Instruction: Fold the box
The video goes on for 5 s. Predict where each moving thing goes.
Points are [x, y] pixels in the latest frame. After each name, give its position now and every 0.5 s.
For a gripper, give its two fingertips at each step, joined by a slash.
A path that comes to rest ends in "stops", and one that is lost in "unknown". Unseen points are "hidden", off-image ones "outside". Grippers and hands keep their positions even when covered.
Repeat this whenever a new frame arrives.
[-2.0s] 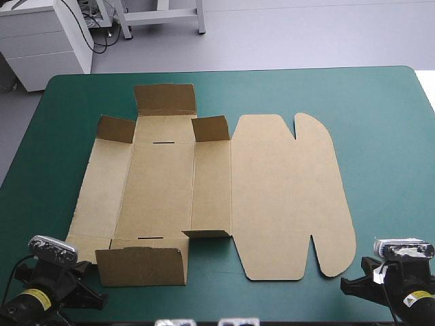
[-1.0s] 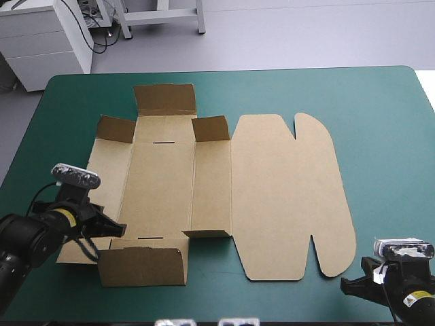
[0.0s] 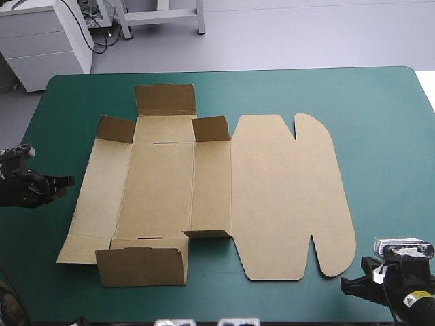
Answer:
brown cardboard box: [211, 190] [211, 190] [211, 190] [211, 190] [213, 190] [215, 190] [231, 182] [247, 176] [239, 177] [233, 176] [231, 168]
left gripper: [66, 189]/[65, 194] [69, 200]/[69, 206] [83, 201]/[78, 208] [97, 202]/[88, 210] [115, 200]/[104, 210] [116, 204]/[111, 210] [138, 154]/[134, 157] [174, 111]/[171, 110] [193, 102]/[192, 99] [207, 94]/[207, 89] [199, 90]/[198, 85]
right gripper: [367, 264]/[371, 262] [367, 264]/[371, 262] [367, 264]/[371, 262] [367, 264]/[371, 262] [367, 264]/[371, 262] [367, 264]/[371, 262] [367, 264]/[371, 262] [367, 264]/[371, 262] [367, 264]/[371, 262] [365, 259]/[369, 257] [356, 235]/[360, 233]

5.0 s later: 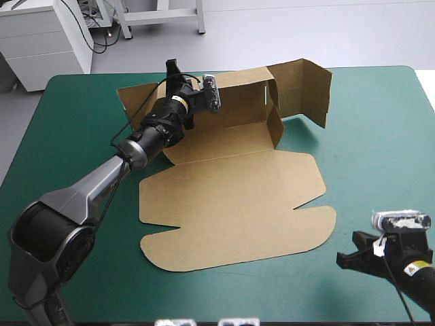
brown cardboard box: [231, 168] [236, 169] stops
left gripper: [199, 90]/[198, 85] [209, 92]/[208, 87] [215, 93]/[215, 88] stops
right gripper: [356, 238]/[360, 236] [353, 143]/[357, 141] [326, 88]/[330, 86] [300, 85]/[305, 82] [302, 84]/[306, 81] [302, 84]/[306, 82] [301, 87]/[305, 84] [301, 89]/[305, 86] [294, 100]/[298, 97] [294, 100]/[299, 97] [299, 98]/[303, 96]

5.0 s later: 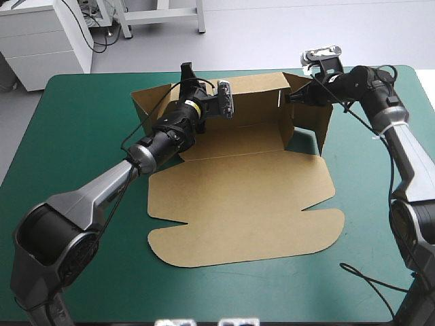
brown cardboard box: [239, 170] [242, 176] [246, 182] [249, 188] [241, 197] [237, 211] [257, 220] [275, 227] [277, 228] [274, 229] [272, 230]
left gripper: [213, 93]/[213, 88] [216, 102]/[215, 97] [218, 110]/[218, 106] [221, 119]/[221, 114] [208, 122]/[208, 117] [219, 120]/[219, 115] [239, 126]/[238, 121] [254, 138]/[254, 133] [256, 139]/[256, 134] [256, 140]/[255, 135] [251, 145]/[251, 138]
right gripper: [298, 98]/[303, 96] [305, 94]/[310, 91] [312, 89]/[316, 86] [318, 84]/[322, 81] [319, 80]/[324, 77] [320, 80]/[324, 77] [324, 92]/[328, 89] [340, 101]/[344, 98] [344, 124]/[348, 121] [339, 132]/[343, 130] [335, 146]/[339, 144]

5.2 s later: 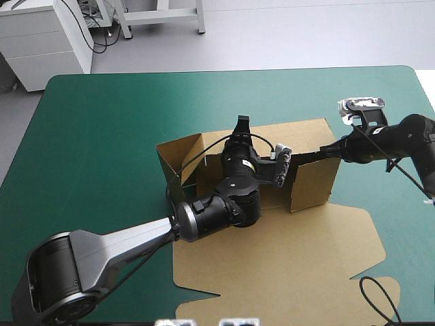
brown cardboard box: [272, 230] [272, 230] [273, 229] [275, 227] [277, 225] [279, 224] [279, 220] [275, 215] [270, 221] [253, 229] [250, 230]
left gripper: [249, 147]/[249, 139] [249, 147]/[249, 139] [249, 147]/[249, 139] [249, 147]/[249, 139] [250, 149]/[250, 139] [253, 152]/[253, 140] [263, 154]/[263, 140] [260, 139]/[260, 124] [169, 94]/[168, 87] [75, 90]/[79, 92] [70, 110]/[73, 113]
right gripper: [334, 152]/[338, 150] [336, 160]/[341, 158] [337, 178]/[344, 172] [325, 169]/[333, 163] [320, 161]/[328, 155] [318, 153]/[327, 149] [317, 146]/[326, 142] [316, 141]/[324, 138] [303, 141]/[310, 139] [289, 143]/[296, 141] [289, 145]/[296, 144]

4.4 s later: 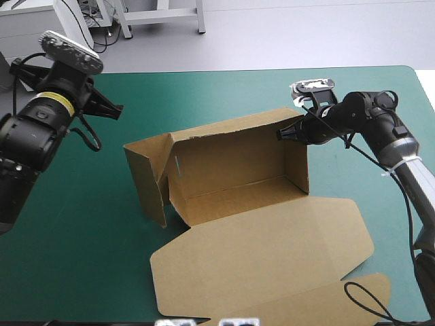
brown cardboard box: [254, 229] [251, 230] [247, 230] [243, 230] [239, 229] [240, 231] [238, 195] [228, 182] [228, 184] [229, 187] [229, 191]
left gripper: [76, 85]/[81, 87] [71, 105]/[75, 107] [66, 124]/[69, 127] [69, 131]/[71, 134] [72, 134]/[75, 137] [73, 133]/[76, 136] [102, 116]/[103, 121] [127, 111]/[127, 116] [141, 112]/[141, 117] [154, 113]/[154, 119] [164, 115]/[164, 121]
right gripper: [290, 143]/[296, 141] [289, 145]/[296, 143] [288, 147]/[296, 146] [291, 140]/[299, 139] [295, 142]/[304, 141] [289, 165]/[299, 163] [294, 134]/[303, 133] [285, 119]/[294, 119] [281, 116]/[290, 116] [278, 115]/[287, 115] [275, 114]/[283, 114]

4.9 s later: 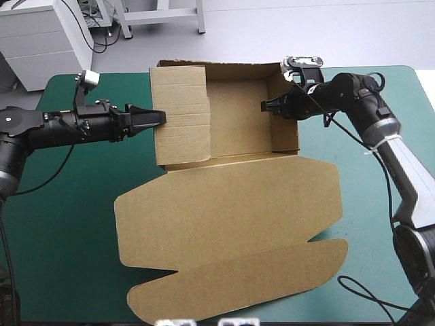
brown cardboard box: [230, 190] [220, 194] [211, 197] [206, 203] [213, 217] [218, 228] [221, 233] [224, 237] [224, 236] [224, 236] [244, 230]
left gripper: [165, 115]/[165, 120] [157, 121]/[154, 126] [149, 127]/[142, 131] [144, 136]/[136, 139] [151, 152]/[143, 154] [160, 163]/[149, 164] [170, 165]/[155, 166] [173, 174]/[155, 174] [152, 202]/[140, 203] [130, 230]/[124, 232] [114, 251]/[113, 253]
right gripper: [276, 114]/[284, 113] [265, 115]/[274, 115] [255, 117]/[263, 116] [249, 123]/[257, 122] [257, 143]/[265, 141] [263, 155]/[271, 153] [266, 155]/[275, 155] [268, 157]/[277, 157] [268, 163]/[278, 162] [269, 168]/[278, 167] [294, 167]/[303, 166]

